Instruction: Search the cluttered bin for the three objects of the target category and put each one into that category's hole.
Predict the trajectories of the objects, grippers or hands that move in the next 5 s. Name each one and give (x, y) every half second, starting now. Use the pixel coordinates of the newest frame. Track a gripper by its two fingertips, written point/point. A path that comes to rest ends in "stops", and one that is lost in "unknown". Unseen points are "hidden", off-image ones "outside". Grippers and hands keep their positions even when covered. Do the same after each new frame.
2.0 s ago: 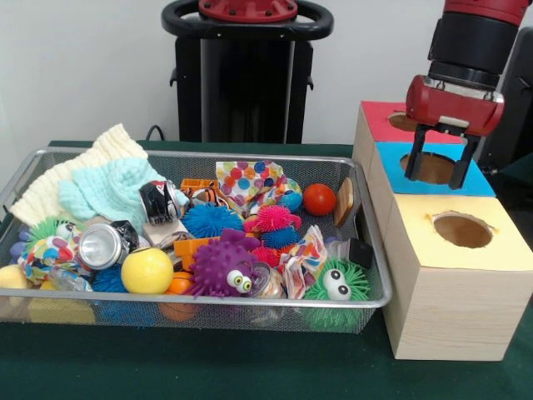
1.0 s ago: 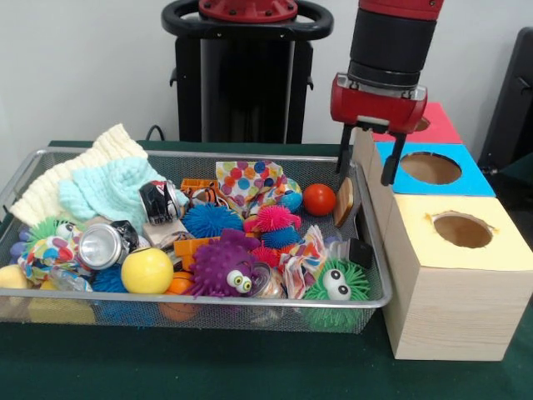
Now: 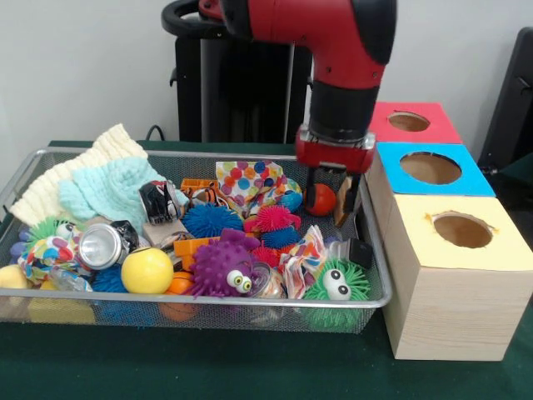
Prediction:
polka-dot paper sheet: (252, 187) (252, 187) (252, 187) (250, 187) (237, 186) (221, 188) (221, 188) (223, 187) (189, 174) (169, 164) (176, 166)
globe ball: (285, 195) (284, 196) (284, 196) (282, 196) (276, 197) (272, 198) (272, 197) (272, 196) stops
gripper: (337, 209)/(309, 206) (322, 224)/(297, 222) (322, 223)/(297, 221) (321, 223)/(296, 222) (302, 224)/(276, 225) (279, 223)/(254, 223) (278, 222)/(253, 223) (279, 219)/(254, 221) (239, 205)/(213, 205) (221, 204)/(195, 204) (223, 212)/(197, 213)

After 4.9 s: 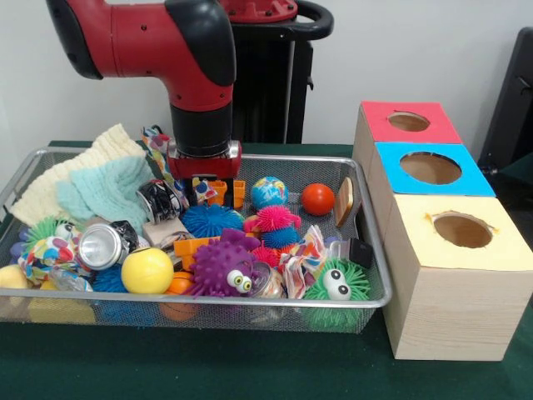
polka-dot paper sheet: (172, 165) (185, 168) (202, 172) (211, 174) (213, 172) (214, 170) (214, 170) (215, 172) (218, 171) stops
blue spiky toy with eyes: (212, 223) (213, 223) (218, 226) (223, 229) (229, 232) (232, 233) (231, 233) (228, 231) (218, 226) stops
pink and blue spiky toy: (275, 227) (275, 227) (281, 226) (288, 225) (295, 225) (298, 225) (298, 225) (295, 224) stops
orange toy brick: (212, 249) (212, 249) (216, 250) (220, 251) (225, 252) (227, 252) (227, 252) (225, 252) (222, 251) stops
brown plush monkey: hidden hidden (262, 234) (266, 233) (274, 232) (277, 233) (276, 233) (273, 230) (270, 227) stops
gripper: (222, 210)/(196, 211) (230, 212)/(204, 214) (243, 222)/(217, 224) (249, 230)/(222, 231) (262, 234)/(236, 236) (262, 234)/(236, 235) (261, 234)/(235, 235) (252, 232)/(224, 232) (251, 201)/(221, 200) (262, 191)/(230, 189) (262, 213)/(231, 212)

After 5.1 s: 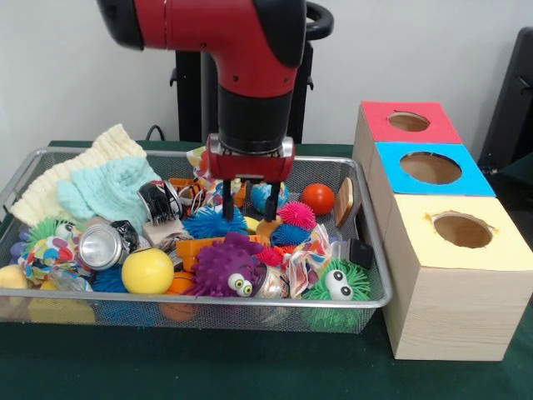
polka-dot paper sheet: (219, 169) (219, 169) (219, 169) (219, 169) (225, 169) (229, 169) (230, 169) (230, 169) (227, 169) stops
crushed black and red can: (160, 202) (160, 202) (149, 197) (136, 201) (135, 207) (136, 209) (133, 216) (136, 225) (152, 222) (162, 218) (170, 212)
crushed black soda can: (107, 244) (107, 244) (107, 244) (107, 244) (107, 246) (107, 247) (103, 254) (125, 267) (121, 264) (114, 259) (116, 253)
blue spiky toy with eyes: (216, 224) (216, 224) (216, 224) (216, 224) (216, 224) (216, 224) (217, 224) (218, 224) (226, 220) (232, 217) (236, 216)
purple spiky toy: (226, 269) (226, 269) (226, 269) (226, 269) (226, 269) (229, 269) (229, 269) (235, 269) (238, 271) stops
orange toy brick: (221, 251) (221, 251) (221, 251) (221, 251) (221, 252) (222, 252) (222, 252) (226, 251) (235, 245) (241, 242) (243, 241)
yellow ball: (147, 272) (147, 272) (147, 272) (147, 272) (147, 272) (148, 272) (152, 272) (176, 268) (168, 270) (158, 273) (157, 273)
wooden cube: (165, 236) (165, 236) (165, 233) (165, 233) (166, 233) (167, 234) (168, 234) (170, 235) (176, 243) (181, 248) (187, 245)
white baseball: (137, 249) (137, 249) (137, 249) (137, 249) (137, 249) (137, 249) hidden (137, 242) (139, 243) (141, 243) (146, 241)
gripper: (261, 218)/(230, 218) (246, 227)/(217, 227) (193, 217)/(164, 216) (122, 194)/(94, 191) (121, 198)/(91, 195) (125, 202)/(94, 197) (117, 212)/(86, 207) (139, 266)/(107, 263) (181, 285)/(151, 283) (183, 283)/(153, 280) (192, 278)/(163, 274)

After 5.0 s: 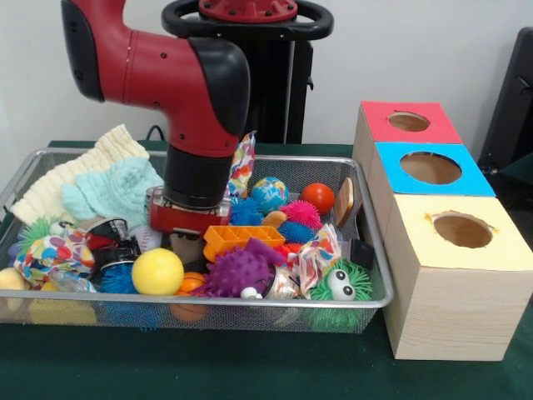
polka-dot paper sheet: (225, 168) (224, 168) (221, 168) (220, 168) (218, 168) (211, 166) (207, 165) (204, 166) (199, 169) stops
crushed black and red can: (170, 212) (174, 204) (188, 217) (188, 217) (181, 217) (156, 212) (140, 211) (136, 212) (128, 214) stops
crushed black soda can: (116, 253) (117, 254) (117, 255) (116, 255) (115, 256) (110, 259) (106, 262) stops
blue spiky toy with eyes: (236, 216) (248, 210) (265, 210) (274, 208) (258, 212) (239, 211) (227, 211) stops
pink and blue spiky toy: (299, 222) (308, 222) (323, 232) (318, 232) (314, 231) (304, 229) (298, 227) stops
purple spiky toy: (239, 273) (236, 272) (230, 267) stops
orange toy brick: (243, 241) (245, 235) (242, 241) (238, 243) (232, 244) (229, 246) stops
wooden cube: (187, 245) (197, 231) (217, 218) (216, 219) (209, 221) (182, 229) (165, 233) (161, 234) (151, 233) (145, 233) (143, 233)
globe ball: (270, 194) (270, 193) hidden hidden hidden hidden (260, 193) stops
light blue knitted cloth: (118, 193) (118, 193) (119, 193) (119, 193) (116, 193) (105, 192) (96, 192) (90, 192) (76, 192) (69, 193) (67, 193)
cream knitted cloth: (79, 175) (79, 175) (79, 175) (79, 175) (78, 175) (73, 173) (69, 173) (65, 173) (57, 174) (53, 176) (52, 177)
crumpled polka-dot paper ball: (54, 256) (54, 256) (54, 256) (54, 256) (53, 256) (49, 257) (46, 258) (44, 258) (42, 260) stops
green spiky toy with eyes: (46, 237) (46, 237) (46, 237) (46, 237) (44, 237) (38, 237) (33, 238) (30, 238) (23, 240) stops
white baseball: (146, 241) (155, 242) (156, 243) (156, 243) (152, 244) (140, 247) (131, 250) (129, 251) (124, 253) stops
brown plush monkey: (275, 223) (293, 217) (336, 219) (336, 221) (332, 222) stops
gripper: (189, 279)/(159, 276) (229, 259)/(201, 254) (270, 242)/(244, 237) (285, 237)/(259, 232) (263, 242)/(237, 238) (205, 240)/(180, 236) (192, 237)/(166, 236) (189, 235)/(163, 236) (175, 234)/(149, 236) (169, 232)/(143, 238) (166, 231)/(141, 238)

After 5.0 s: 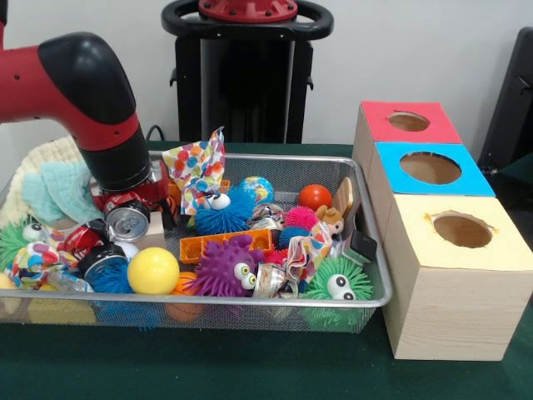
crushed black and red can: (127, 217) (129, 219) (134, 221) (157, 240) (170, 253) (174, 255) (179, 256) (180, 257) (180, 258) (174, 261) (171, 260)
crushed black soda can: (103, 263) (103, 263) (101, 263) (101, 264) (99, 264) (94, 264) (88, 269) (85, 273) (86, 271) (97, 265) (99, 266)
wooden cube: (143, 233) (145, 233) (149, 233) (152, 234) (151, 236) (150, 242) (147, 247) hidden (144, 247) (134, 237) (150, 233)
light blue knitted cloth: (67, 193) (67, 193) (67, 193) (67, 193) (68, 193) hidden (98, 193) (98, 193) (98, 194) (98, 197) (103, 200)
cream knitted cloth: (52, 177) (52, 177) (52, 177) (51, 180) (50, 185) (52, 186) (59, 182) (63, 180) stops
crumpled polka-dot paper ball: (40, 261) (40, 261) (40, 261) (39, 261) (39, 261) (36, 264) (31, 268) (28, 271) (28, 270) (31, 263) (34, 260)
white baseball: (121, 255) (121, 255) (122, 254) (124, 254) (124, 256) (121, 259) (120, 266) (119, 269) (119, 270) hidden hidden
gripper: (166, 231)/(140, 238) (166, 231)/(140, 239) (166, 232)/(140, 240) (166, 233)/(140, 241) (165, 235)/(139, 243) (165, 239)/(139, 246) (168, 243)/(142, 250) (169, 245)/(142, 252) (165, 247)/(138, 254) (146, 240)/(116, 249) (106, 210)/(74, 216)

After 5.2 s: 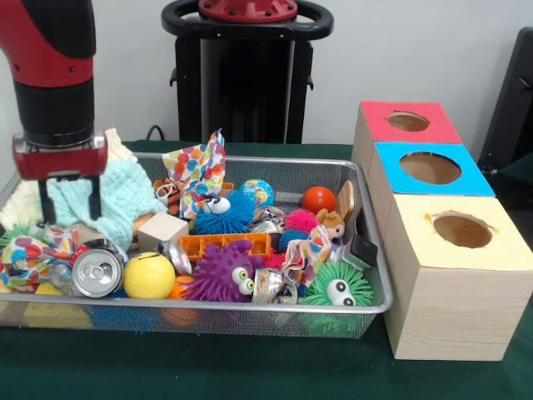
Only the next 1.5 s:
yellow ball: (149, 277) (150, 276) (157, 275) (165, 274)
gripper: (87, 221)/(54, 225) (79, 260)/(45, 262) (74, 274)/(40, 275) (87, 284)/(54, 282)

